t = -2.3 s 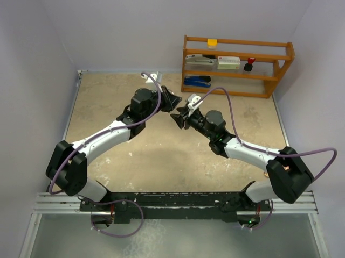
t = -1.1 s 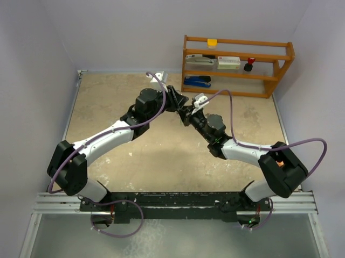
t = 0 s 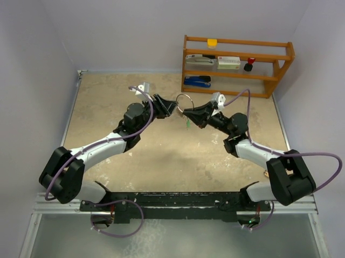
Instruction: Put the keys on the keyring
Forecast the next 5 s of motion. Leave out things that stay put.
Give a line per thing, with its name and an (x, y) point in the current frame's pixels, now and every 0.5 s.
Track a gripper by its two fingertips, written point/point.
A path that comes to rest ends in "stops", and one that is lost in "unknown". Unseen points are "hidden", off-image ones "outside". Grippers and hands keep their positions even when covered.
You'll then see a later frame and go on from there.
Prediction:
large metal keyring: (185, 103) (187, 101) (189, 99) (189, 99) (187, 100) (186, 101) (185, 103) (184, 104) (184, 105) (184, 105) (179, 110)
key with green tag: (188, 123) (187, 122) (186, 120) (187, 119) (187, 121) (186, 122) (186, 124) (186, 125) (186, 126) (187, 126) (180, 128)
robot's left gripper: (172, 103)/(177, 102) (171, 102)/(175, 101) (170, 98)/(172, 95) (173, 99)/(174, 95) (171, 108)/(176, 107) (165, 107)/(171, 109) (168, 108)/(174, 111) (173, 111)/(179, 115) (177, 115)/(179, 117) stops
robot's right gripper: (183, 111)/(183, 111) (184, 108)/(184, 107) (188, 104)/(188, 103) (186, 105)/(186, 105) (186, 104)/(186, 104) (183, 109)/(184, 109) (183, 112)/(183, 111) stops

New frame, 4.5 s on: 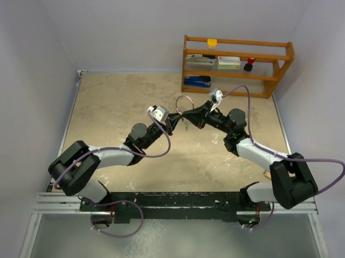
large metal keyring: (184, 105) (179, 111) (174, 117) (169, 121) hidden hidden (175, 109) (175, 105) (176, 105) stops
key with green tag: (187, 126) (179, 128) (172, 131) (167, 132) hidden hidden hidden hidden hidden hidden hidden
robot's left gripper: (180, 114)/(182, 115) (178, 115)/(179, 115) (172, 113)/(173, 114) (170, 115)/(171, 116) (173, 113)/(174, 114) (179, 116)/(180, 117) (179, 113)/(179, 114) (179, 106)/(179, 107) (180, 106)/(181, 107) (181, 108)/(182, 109) (182, 110)/(183, 111)
robot's right gripper: (182, 113)/(183, 113) (182, 113)/(182, 113) (183, 114)/(187, 109) (182, 111)/(187, 106) (182, 112)/(186, 108) (182, 114)/(186, 110) (183, 113)/(188, 110) (184, 116)/(188, 112) (185, 112)/(188, 109) (184, 113)/(187, 110) (183, 111)/(184, 110)

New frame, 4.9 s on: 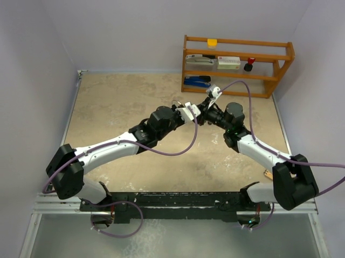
large metal keyring: (178, 107) (177, 106) (181, 109) (180, 110) (181, 110) (182, 111) (183, 109) (180, 108) (181, 117) (181, 119) (186, 130)
key with green tag: hidden hidden (188, 121) (183, 127) (183, 127) (183, 126) (183, 124) (180, 122) (186, 133) (189, 127) (192, 135)
robot's left gripper: (182, 110)/(183, 111) (182, 110)/(182, 111) (173, 100)/(177, 104) (170, 101)/(174, 105) (169, 106)/(174, 109) (179, 106)/(183, 109) (182, 105)/(185, 108) (177, 100)/(182, 102) (182, 98)/(186, 100) (170, 97)/(173, 98) (174, 105)/(181, 107)

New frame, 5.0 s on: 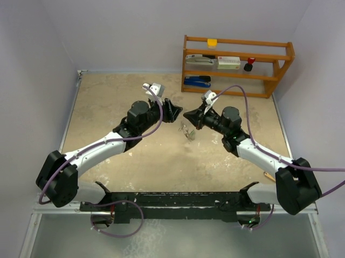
large metal keyring: (186, 131) (179, 144) (179, 144) (179, 144) (179, 144) (179, 144) (179, 144) (179, 143) (181, 140) (181, 134) (176, 122)
key with green tag: (192, 135) (190, 131) hidden hidden hidden hidden hidden hidden hidden hidden (172, 137)
robot's left gripper: (174, 105)/(182, 108) (167, 106)/(175, 108) (153, 103)/(165, 103) (147, 99)/(159, 99) (144, 100)/(157, 100) (143, 102)/(155, 101) (144, 102)/(156, 102) (144, 104)/(156, 104) (143, 105)/(155, 105) (145, 105)/(157, 106) (153, 105)/(163, 107)
robot's right gripper: (183, 114)/(183, 114) (184, 113)/(184, 112) (174, 135)/(177, 133) (173, 137)/(179, 136) (170, 144)/(176, 144) (176, 143)/(181, 142) (174, 144)/(181, 143) (174, 144)/(179, 144) (176, 143)/(176, 144) (175, 128)/(175, 128) (178, 115)/(178, 115)

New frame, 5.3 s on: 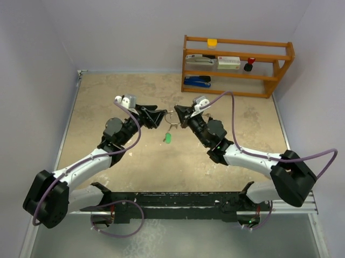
key with green tag: (168, 138) (179, 127) hidden (177, 126) hidden hidden hidden (175, 126) (173, 128) (172, 129) (170, 133)
robot's left gripper: (157, 106)/(166, 110) (156, 107)/(165, 113) (166, 106)/(176, 114) (164, 104)/(174, 111) (164, 105)/(174, 112) (162, 113)/(172, 120) (163, 114)/(172, 121) (168, 106)/(177, 114) (173, 105)/(177, 108) (176, 106)/(178, 108) (177, 107)/(178, 108)

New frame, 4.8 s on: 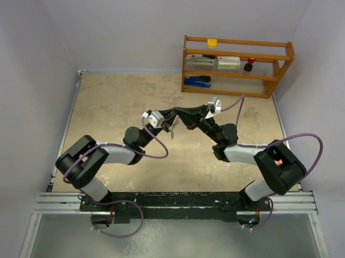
robot's right gripper: (174, 108)/(174, 108) (184, 103)/(186, 101) (177, 101)/(180, 98) (175, 111)/(178, 108) (175, 114)/(177, 113) (176, 114)/(176, 114) (176, 114)/(176, 114) (175, 114)/(179, 111) (183, 107)/(189, 104) (190, 107)/(197, 105) (205, 113)/(212, 113)

